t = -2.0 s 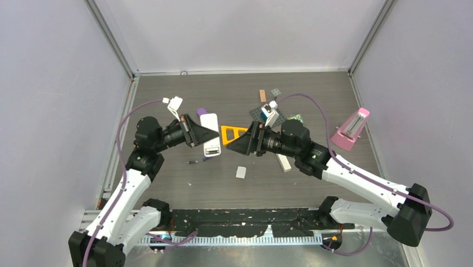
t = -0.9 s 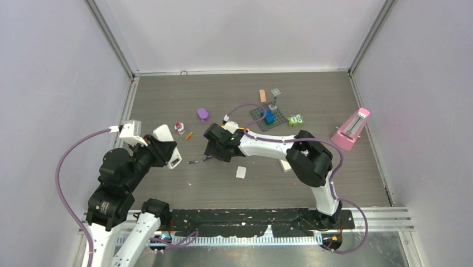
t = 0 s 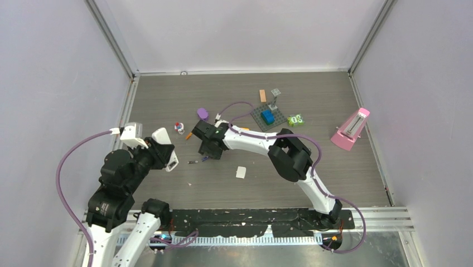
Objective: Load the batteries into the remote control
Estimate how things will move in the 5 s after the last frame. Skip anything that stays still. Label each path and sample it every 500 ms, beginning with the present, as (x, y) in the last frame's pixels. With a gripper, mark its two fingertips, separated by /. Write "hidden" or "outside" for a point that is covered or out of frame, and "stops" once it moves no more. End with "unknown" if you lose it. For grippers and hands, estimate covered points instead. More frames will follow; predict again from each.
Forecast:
white remote control: (165, 150) (164, 151) (174, 151) (196, 149) (213, 143) (220, 140) (222, 140) (226, 141) (228, 150) (228, 157) (228, 160)
blue-purple battery: (205, 159) (211, 161) (226, 159) (251, 162) (257, 170) (259, 172) (254, 168) (245, 161) (236, 169) (227, 173) (224, 174)
robot's left gripper: (169, 144)/(173, 144) (168, 146)/(172, 145) (174, 147)/(178, 147) (208, 148)/(211, 148) (224, 140)/(226, 140) (225, 137)/(227, 137) (225, 137)/(227, 137) (231, 137)/(232, 137) (235, 151)/(236, 150) (234, 159)/(235, 158) (234, 162)/(235, 161)
robot's right gripper: (204, 154)/(213, 157) (210, 158)/(213, 158) (223, 156)/(226, 155) (254, 159)/(257, 157) (257, 170)/(265, 164) (260, 173)/(264, 169) (260, 166)/(261, 165) (251, 156)/(252, 154) (240, 169)/(241, 167) (234, 174)/(234, 172) (231, 174)/(232, 172)

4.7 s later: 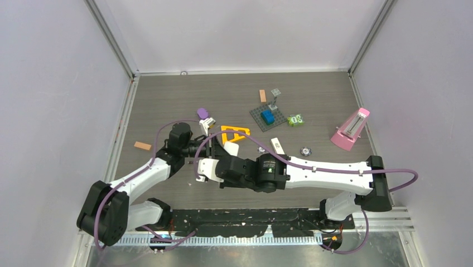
white remote control: (228, 159) (228, 160) (228, 161) (228, 159) (228, 152) (225, 142) (225, 142) (225, 142) (225, 139) (224, 134) (223, 133)
blue-purple battery: (224, 174) (223, 175) (223, 175) (225, 173) (227, 166) (227, 157) (227, 157) (227, 157) (227, 153) (228, 149) (227, 148)
robot's left gripper: (234, 161)/(235, 160) (234, 163)/(235, 162) (234, 163)/(235, 162) (235, 162)/(236, 161) (235, 148)/(235, 146) (232, 139)/(232, 138) (232, 139)/(232, 138) (233, 139)/(233, 138) (233, 137)/(233, 135) (230, 130)/(229, 128) (229, 128)/(228, 127)
robot's right gripper: (232, 174)/(232, 172) (230, 175)/(230, 172) (229, 176)/(230, 169) (231, 173)/(236, 157) (237, 153)/(258, 143) (228, 151)/(247, 146) (226, 154)/(244, 148) (226, 155)/(239, 151) (226, 152)/(244, 148) (232, 145)/(241, 147) (232, 139)/(236, 141)

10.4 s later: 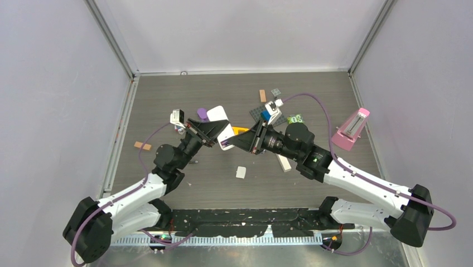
white remote control: (221, 128) (218, 139) (219, 146) (220, 146) (219, 139) (218, 136) (219, 136) (218, 137) (218, 138) (219, 140) (219, 142)
blue-purple battery: (226, 143) (228, 153) (230, 160) (231, 157) (232, 148) (231, 145) (231, 145) (230, 147) (231, 148) stops
robot's left gripper: (228, 121)/(227, 120) (226, 136)/(226, 135) (225, 140)/(225, 140) (223, 136)/(223, 136) (221, 128)/(220, 127) (222, 126)/(221, 125) (222, 125)/(221, 124) (222, 127)/(221, 125) (221, 129)/(218, 126) (221, 138)/(220, 135) (225, 138)/(224, 137)
robot's right gripper: (229, 140)/(230, 140) (230, 149)/(232, 148) (230, 159)/(230, 158) (227, 148)/(232, 145) (230, 140)/(237, 143) (230, 139)/(233, 140) (228, 137)/(233, 141) (224, 138)/(229, 141) (221, 141)/(222, 142) (227, 140)/(228, 141) (224, 145)/(225, 146)

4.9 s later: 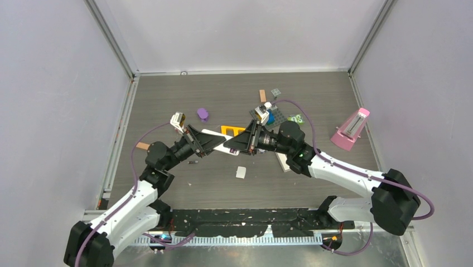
white remote control: (220, 142) (212, 141) (203, 140) (197, 140) (195, 141) (191, 141) (197, 144) (210, 150) stops
blue-purple battery: (234, 149) (226, 145) (217, 142) (210, 143) (208, 144) (205, 143) (210, 148) (220, 156) (223, 160) stops
robot's left gripper: (225, 138)/(224, 137) (219, 137)/(219, 136) (205, 137)/(206, 135) (200, 138)/(201, 136) (196, 137)/(197, 135) (194, 138)/(195, 136) (197, 143)/(198, 141) (214, 147)/(216, 146) stops
robot's right gripper: (224, 145)/(225, 146) (226, 141)/(233, 146) (242, 144)/(259, 139) (245, 177)/(254, 161) (241, 178)/(247, 162) (240, 176)/(244, 166) (240, 170)/(244, 159) (234, 171)/(238, 158) (226, 165)/(231, 153) stops

